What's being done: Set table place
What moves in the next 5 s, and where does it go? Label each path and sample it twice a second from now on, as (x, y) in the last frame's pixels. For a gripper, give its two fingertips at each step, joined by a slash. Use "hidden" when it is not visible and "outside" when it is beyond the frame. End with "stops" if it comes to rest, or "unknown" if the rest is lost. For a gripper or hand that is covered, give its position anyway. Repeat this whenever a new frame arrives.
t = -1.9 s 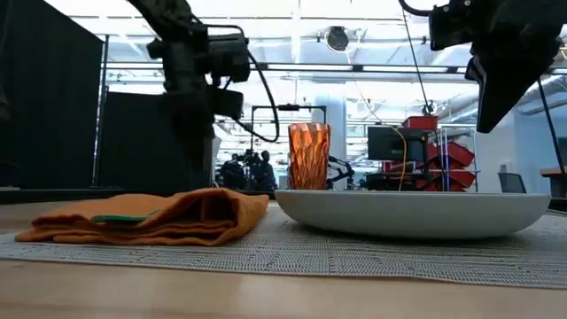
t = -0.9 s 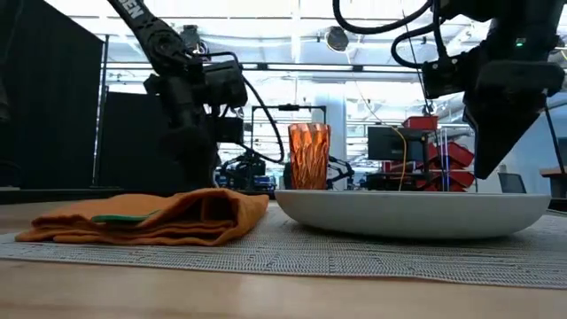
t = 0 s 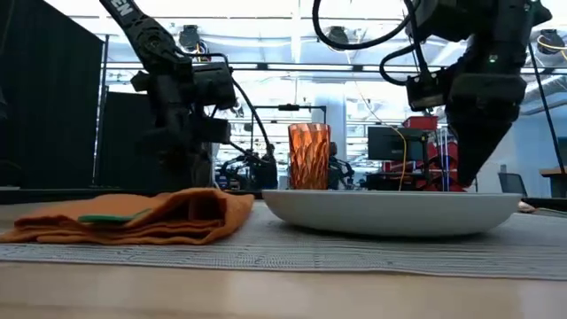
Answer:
grey woven placemat: (337, 238) (311, 232) (285, 225) (284, 225) (283, 225) (282, 225) (282, 225) (282, 225) (282, 225) (268, 226) (262, 231)
white plate: (392, 212) (343, 209) (295, 206) (294, 206) (293, 206) (291, 206) (291, 206) (291, 206) (291, 206) (271, 206) (262, 208)
folded orange napkin: (138, 217) (115, 213) (92, 209) (91, 209) (90, 209) (89, 209) (89, 209) (89, 209) (89, 209) (67, 209) (55, 209)
green-handled fork: (133, 213) (102, 210) (71, 206) (70, 206) (68, 206) (67, 206) (67, 206) (67, 206) (67, 206) (32, 206) hidden
left gripper: (181, 198)/(200, 195) (161, 197)/(175, 195) (142, 197)/(151, 195) stops
right gripper: (466, 187)/(460, 184) (454, 183)/(449, 181) (443, 180)/(438, 177) (430, 159)/(425, 157) (416, 139)/(412, 137) (403, 119)/(400, 117) (415, 144)/(410, 142) (426, 169)/(421, 167) (438, 194)/(431, 191) (429, 218)/(423, 215) (450, 222)/(444, 221)

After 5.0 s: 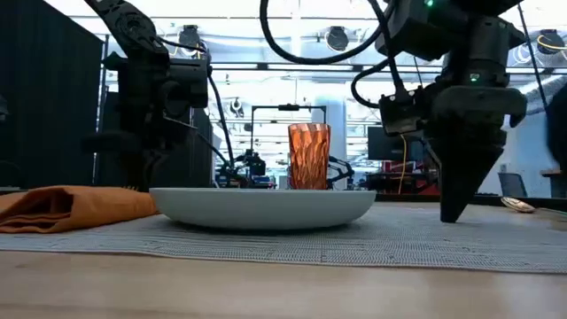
grey woven placemat: (262, 231) (264, 231) (264, 231) (268, 229) (268, 229) (276, 231) (284, 236) (288, 240) stops
white plate: (262, 208) (265, 208) (265, 208) (266, 207) (266, 207) (280, 209) (292, 211) stops
folded orange napkin: (55, 209) (57, 209) (57, 209) (67, 206) (67, 206) (67, 196) (66, 201) (66, 213) stops
left gripper: (140, 197)/(147, 195) (128, 193)/(138, 191) (121, 197)/(137, 194) (146, 195)/(152, 192) (143, 198)/(150, 195) (139, 190)/(146, 188) (127, 193)/(134, 191) (114, 199)/(125, 196) (118, 172)/(130, 168) (129, 155)/(139, 151) (141, 155)/(148, 151)
right gripper: (450, 222)/(444, 221) (452, 222)/(446, 221) (452, 222)/(446, 221) (452, 222)/(446, 221) (455, 222)/(448, 221) (463, 223)/(457, 221) (474, 224)/(467, 222) (467, 194)/(460, 191) (415, 105)/(409, 103) (355, 66)/(350, 64) (304, 75)/(301, 72)

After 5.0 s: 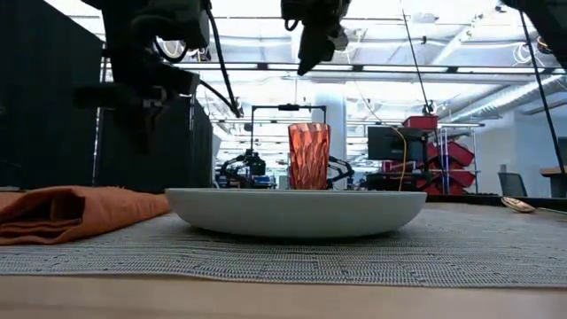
orange faceted cup: (309, 162) (309, 162) (309, 162) (312, 161) (318, 150) (326, 138) (350, 138) (368, 137) (360, 138) (360, 149) (359, 150)
left gripper: (142, 155)/(149, 152) (167, 153)/(173, 149) (176, 150)/(181, 147) (178, 150)/(183, 147) (177, 152)/(183, 149) (174, 153)/(179, 150) (155, 171)/(162, 168) (164, 173)/(169, 169) stops
right gripper: (302, 75)/(299, 73) (313, 112)/(309, 110) (310, 135)/(310, 132) (310, 144)/(312, 141) (317, 131)/(318, 129) (324, 117)/(325, 114) (346, 113)/(348, 111) (366, 109)/(367, 106) (359, 107)/(361, 105) (358, 118)/(360, 116) (376, 105)/(375, 103)

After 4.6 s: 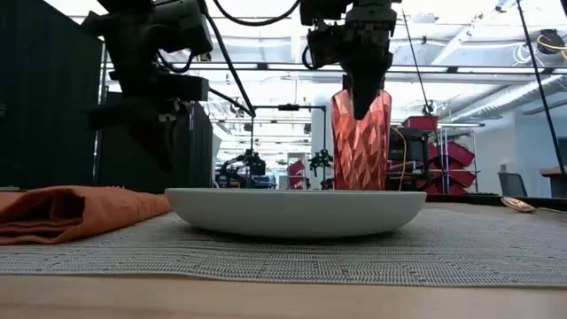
left gripper: (167, 173)/(172, 169) (167, 173)/(173, 169) (168, 173)/(174, 169) (167, 171)/(172, 168) (169, 170)/(175, 167) (171, 171)/(176, 167) (174, 170)/(179, 166) (177, 168)/(183, 165) stops
right gripper: (358, 120)/(361, 118) (379, 103)/(378, 100) (401, 86)/(395, 82) (474, 132)/(462, 131) (523, 139)/(507, 137) (545, 146)/(525, 145) (555, 152)/(533, 152) outside outside outside outside

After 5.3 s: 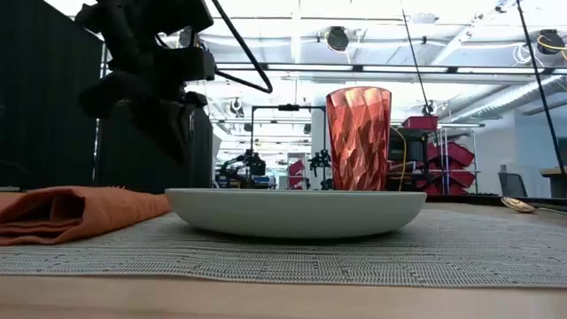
gold knife: hidden (545, 168) (507, 165) (509, 180) (511, 195) (511, 211) (507, 230) stops
left gripper: (180, 165)/(185, 161) (183, 162)/(189, 159) (198, 157)/(204, 152) (198, 155)/(204, 150) (198, 153)/(205, 148) (198, 152)/(205, 147) (196, 152)/(203, 148) (193, 152)/(201, 148) (190, 152)/(198, 147) stops
right gripper: outside outside (527, 167)/(512, 165) (517, 181)/(503, 179) (507, 195)/(493, 194) (515, 206)/(499, 204) (547, 212)/(528, 207) (557, 214)/(540, 210) (561, 216)/(547, 214) (565, 218)/(555, 217) (565, 216)/(555, 215)

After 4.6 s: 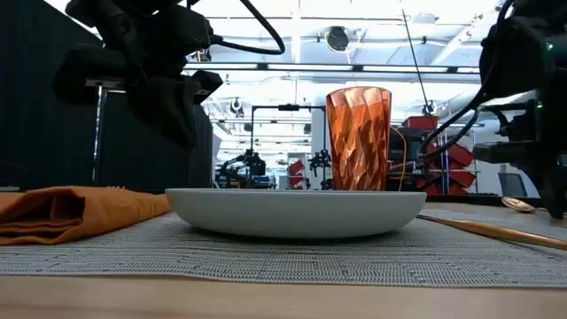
gold spoon with green handle: (540, 209) (538, 212) (536, 214) (534, 215) (534, 215) (534, 215) (525, 215) (522, 212) (512, 194) (506, 191) (509, 203)
right gripper: (565, 218)/(556, 218) (565, 215)/(554, 214) (565, 212)/(552, 210) (565, 208)/(555, 206) (555, 197)/(512, 196) (544, 208)/(511, 209) (527, 215)/(511, 215) (523, 217)/(512, 216) (510, 200)/(500, 198) (507, 196)/(494, 193) (516, 206)/(498, 202)

